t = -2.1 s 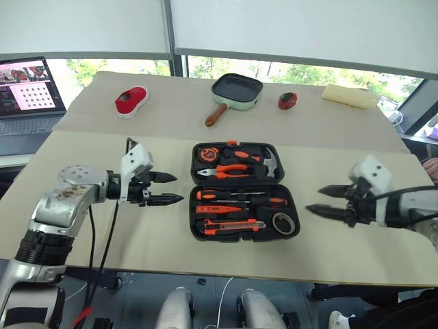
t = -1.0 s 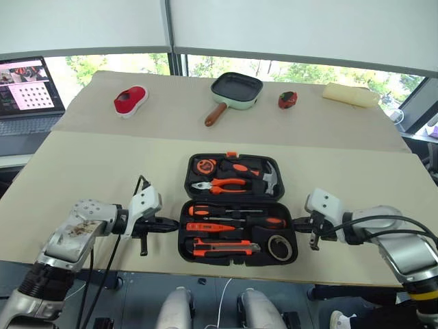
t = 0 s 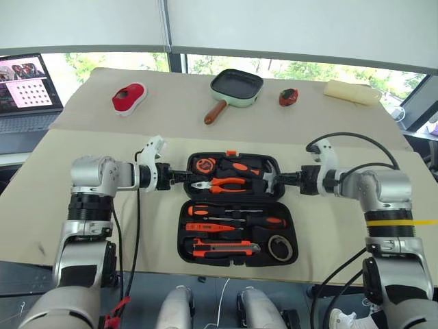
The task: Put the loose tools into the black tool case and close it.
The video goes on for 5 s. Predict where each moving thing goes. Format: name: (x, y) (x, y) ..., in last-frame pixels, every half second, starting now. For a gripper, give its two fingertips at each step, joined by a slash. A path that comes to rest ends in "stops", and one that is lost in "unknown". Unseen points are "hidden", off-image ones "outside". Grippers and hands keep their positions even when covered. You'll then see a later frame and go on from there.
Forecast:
black tool case with orange latch: (237, 209) (237, 208) (235, 202) (225, 207) (218, 219) (218, 232) (217, 235) (211, 211) (210, 206) (215, 206) (224, 210)
left gripper: (196, 176)/(194, 180) (194, 177)/(192, 181) (192, 173)/(190, 178) (181, 175)/(179, 179) (169, 188)/(169, 194) (162, 221)/(165, 230) (157, 242)/(161, 252) (169, 239)/(171, 249) (154, 214)/(154, 223) (179, 175)/(173, 185) (185, 186)/(178, 195)
right gripper: (274, 178)/(276, 180) (278, 176)/(280, 179) (283, 175)/(284, 179) (282, 187)/(283, 191) (282, 213)/(279, 218) (277, 252)/(275, 256) (271, 274)/(270, 278) (278, 241)/(278, 243) (261, 250)/(261, 252) (253, 242)/(253, 245) (266, 225)/(266, 228)

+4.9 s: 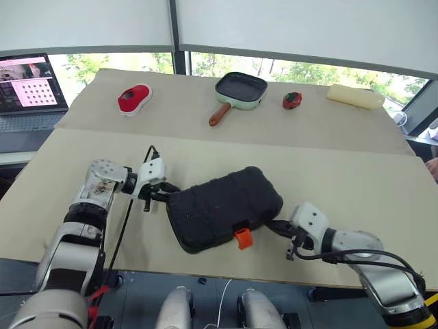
left gripper: (182, 191)/(174, 200) (195, 167)/(194, 176) (225, 202)/(220, 211) (227, 203)/(223, 212) (229, 204)/(226, 212) (230, 203)/(227, 211) (230, 202)/(227, 210) (231, 200)/(227, 209) (235, 202)/(231, 211) stops
right gripper: (266, 221)/(266, 225) (270, 240)/(269, 242) (248, 247)/(248, 249) (240, 242)/(240, 244) (240, 232)/(240, 235) (247, 244)/(247, 247) (243, 239)/(242, 241) (237, 228)/(237, 230) (238, 223)/(233, 228) (247, 230)/(234, 238) (256, 239)/(242, 249)

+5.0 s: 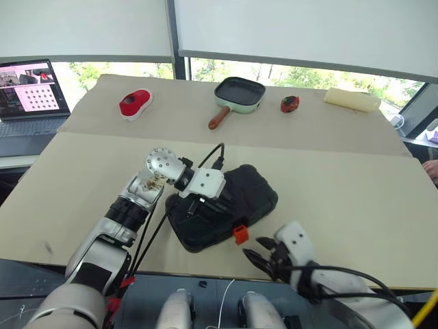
right gripper: (256, 239)/(242, 249) (244, 252)/(243, 254) (235, 235)/(233, 238) (239, 232)/(238, 235) (239, 230)/(237, 234) (251, 228)/(230, 244) (246, 229)/(233, 237) (248, 231)/(236, 238) (249, 230)/(238, 238) (244, 237)/(240, 242) (239, 237)/(237, 240)

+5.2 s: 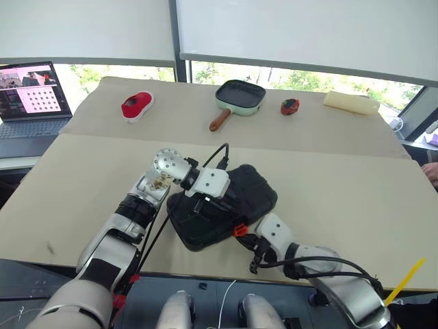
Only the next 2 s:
black tool case with orange latch: (221, 207) (222, 207) (221, 206) (216, 206) (211, 207)
left gripper: (241, 204)/(238, 213) (247, 204)/(244, 213) (245, 204)/(242, 213) (215, 196)/(213, 214) (174, 188)/(172, 218)
right gripper: (237, 234)/(235, 237) (235, 226)/(234, 229) (245, 234)/(244, 236) (266, 217)/(263, 232) (301, 206)/(295, 241)

